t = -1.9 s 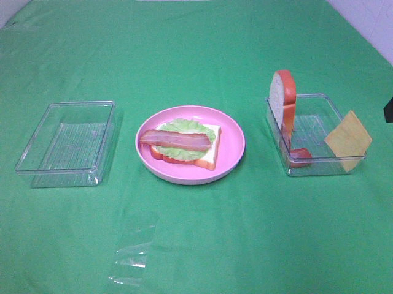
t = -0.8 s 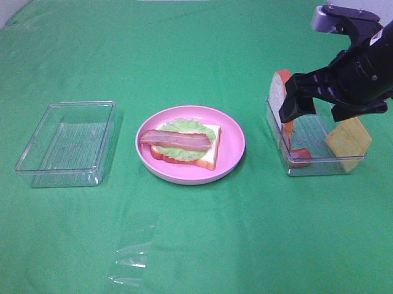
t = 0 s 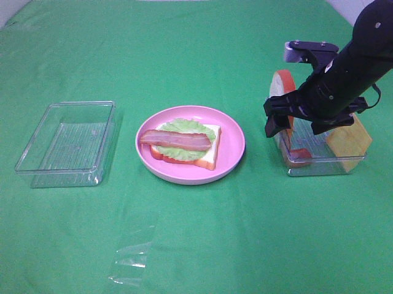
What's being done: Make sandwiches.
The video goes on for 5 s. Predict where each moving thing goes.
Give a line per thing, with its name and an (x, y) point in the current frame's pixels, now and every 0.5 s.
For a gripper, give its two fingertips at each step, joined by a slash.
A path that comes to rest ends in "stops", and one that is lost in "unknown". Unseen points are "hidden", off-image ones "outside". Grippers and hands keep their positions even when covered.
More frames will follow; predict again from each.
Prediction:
bacon strip: (294, 150) (294, 150) (295, 150) (296, 150) (296, 150) (296, 150) (296, 148) (297, 141) (301, 132) (300, 117) (240, 111)
black robot gripper: (268, 137)/(315, 134) (272, 141)/(309, 139) (283, 142)/(289, 140) (284, 142)/(290, 140) (283, 142)/(289, 141) (284, 143)/(290, 142) (286, 140)/(292, 139) (289, 132)/(295, 131) (296, 121)/(302, 120) (301, 101)/(307, 100) (240, 97)/(246, 96)

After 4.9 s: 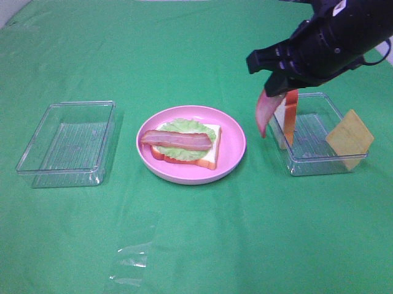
bacon strip: (268, 110) (166, 113) (171, 121) (183, 130) (191, 135) stops
black robot gripper: (268, 96)/(274, 95) (164, 101)/(170, 100) (169, 109)/(176, 108) (183, 118)/(191, 116) (183, 107)/(215, 96) (197, 45)/(251, 21) (290, 29)/(351, 6) (331, 55)/(387, 44) (345, 88)/(392, 91) (334, 104)/(385, 108) (325, 121)/(378, 126)

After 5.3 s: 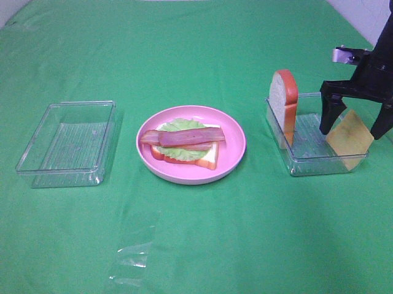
yellow cheese slice: (349, 140) (349, 140) (348, 140) (334, 119) (295, 56) (212, 73) (185, 120) (196, 133) (200, 136) stops
black robot gripper: (324, 134)/(375, 139) (335, 134)/(370, 135) (349, 133)/(364, 130) (341, 114)/(347, 110) (303, 53)/(308, 49) (218, 71)/(224, 67) (188, 117)/(194, 113) (189, 129)/(210, 125) (184, 126)/(227, 117) (198, 78)/(248, 67) (243, 45)/(295, 28)

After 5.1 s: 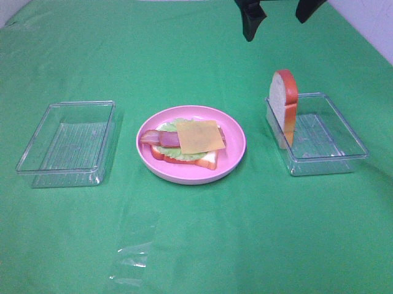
white bread slice: (284, 109) (284, 109) (288, 105) (296, 72) (270, 45) (202, 92) (181, 118) (181, 115) (182, 116) (192, 125) (198, 129)
black robot gripper: (249, 41)/(302, 23) (255, 96)/(301, 84) (278, 94)/(298, 83) (287, 59)/(305, 47) (263, 23)/(284, 14) (197, 73)/(220, 63) (175, 101)/(198, 92) (176, 98)/(199, 89) (176, 102)/(201, 94) (193, 107)/(229, 95) (220, 42)/(273, 29)

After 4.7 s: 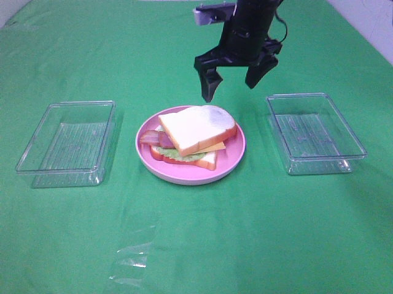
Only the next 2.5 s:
black robot gripper: (208, 102)/(251, 88) (232, 25)/(289, 13) (328, 132)/(392, 129) outside outside outside

